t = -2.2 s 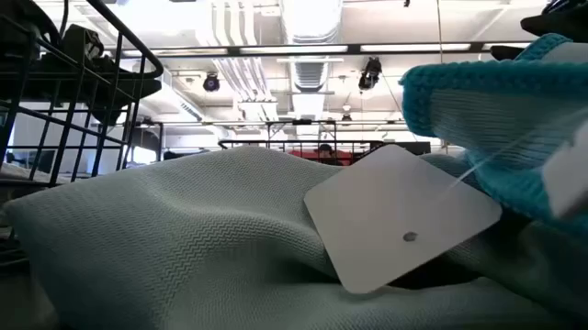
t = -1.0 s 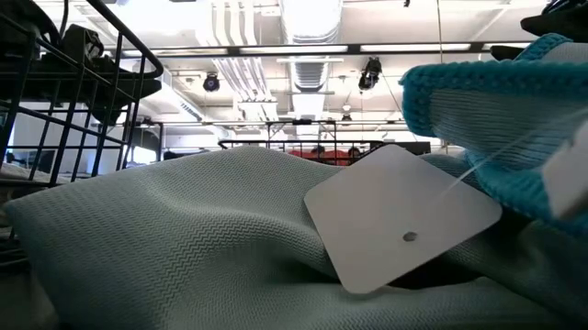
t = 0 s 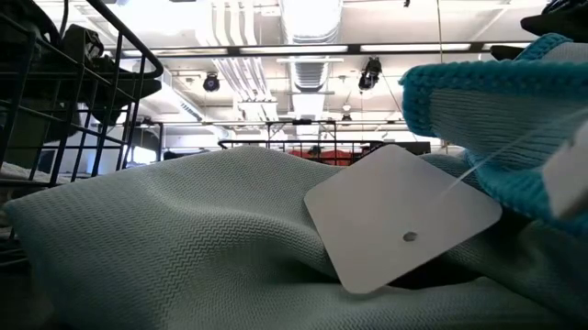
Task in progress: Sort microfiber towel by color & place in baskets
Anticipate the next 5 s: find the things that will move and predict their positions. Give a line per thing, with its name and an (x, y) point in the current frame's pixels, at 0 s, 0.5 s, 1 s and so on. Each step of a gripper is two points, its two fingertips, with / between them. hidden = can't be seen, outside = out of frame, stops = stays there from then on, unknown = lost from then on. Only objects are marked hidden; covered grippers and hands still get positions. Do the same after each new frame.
left gripper: (161, 83)/(160, 89) (161, 83)/(160, 89) (161, 83)/(160, 89) (161, 83)/(160, 89) (161, 80)/(160, 86) (162, 75)/(161, 80) (162, 69)/(161, 74) (162, 67)/(161, 73) (159, 64)/(159, 69) (155, 58)/(154, 64) (153, 57)/(152, 63)
right gripper: (491, 49)/(520, 23) (488, 49)/(515, 22) (488, 41)/(515, 10) (488, 37)/(515, 4) (484, 35)/(500, 18) (479, 33)/(481, 37) stops

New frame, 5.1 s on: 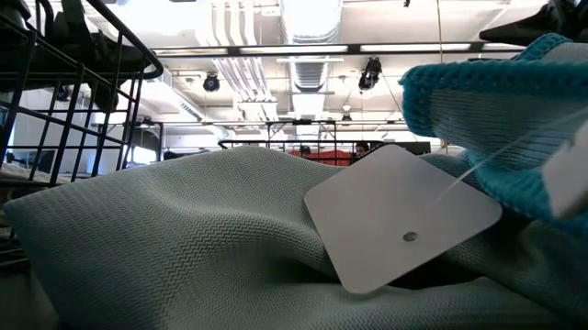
left gripper: (153, 57)/(152, 62) (140, 26)/(127, 70) (133, 8)/(113, 74) outside outside outside (151, 25)/(148, 28) (148, 22)/(146, 25) (144, 18)/(142, 22) (141, 14)/(139, 19) (138, 14)/(136, 18)
right gripper: (479, 33)/(481, 38) (476, 20)/(499, 50) (474, 13)/(511, 57) outside outside outside (492, 18)/(503, 29) (496, 40)/(511, 46) (476, 69)/(495, 73) (450, 97)/(473, 101) (447, 119)/(471, 121)

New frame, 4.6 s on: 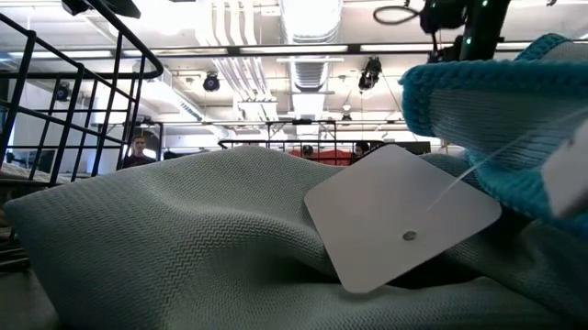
right gripper: (445, 103)/(469, 106) (447, 123)/(472, 125) (450, 143)/(475, 144) (452, 163)/(478, 163) (462, 163)/(485, 163) (457, 170)/(477, 170) (458, 176)/(467, 176) (458, 176)/(463, 176) (453, 146)/(457, 146) (429, 113)/(433, 113) (378, 73)/(382, 75)

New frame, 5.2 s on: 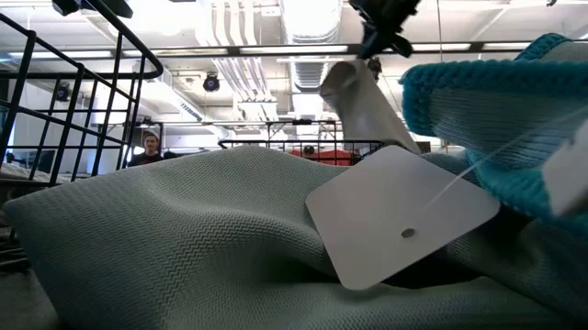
beige microfiber towel: (369, 115) (317, 99) (278, 92) (307, 113) (311, 116) (311, 120) hidden hidden hidden hidden hidden
right gripper: (357, 58)/(362, 60) (306, 37)/(311, 39) (286, 8)/(289, 12) (303, 49)/(307, 52) (311, 58)/(317, 61) (312, 57)/(319, 64) (319, 61)/(327, 68) (345, 74)/(353, 78) (356, 77)/(366, 82) (376, 88)/(391, 91) (397, 98)/(416, 101)

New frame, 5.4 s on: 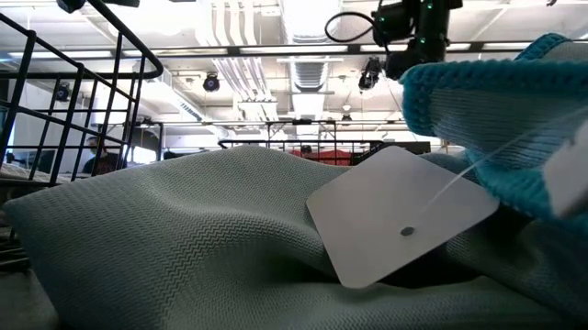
right gripper: (413, 106)/(435, 108) (431, 114)/(454, 115) (440, 122)/(464, 122) (438, 129)/(462, 129) (436, 136)/(460, 136) (441, 148)/(464, 151) (441, 166)/(455, 167) (438, 168)/(448, 168) (436, 165)/(443, 165) (430, 156)/(435, 156) (415, 121)/(419, 122)

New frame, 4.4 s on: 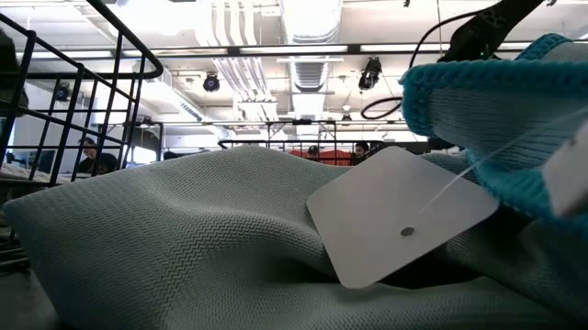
light blue microfiber towel with tag: hidden hidden (406, 130) (381, 115) (339, 82) (300, 62) (262, 45) (196, 42) (124, 41) (40, 16) (47, 24)
right gripper: (434, 163)/(438, 163) (418, 128)/(422, 129) (402, 93)/(406, 95) (368, 72)/(373, 74) (332, 26)/(337, 29) outside outside outside outside outside outside

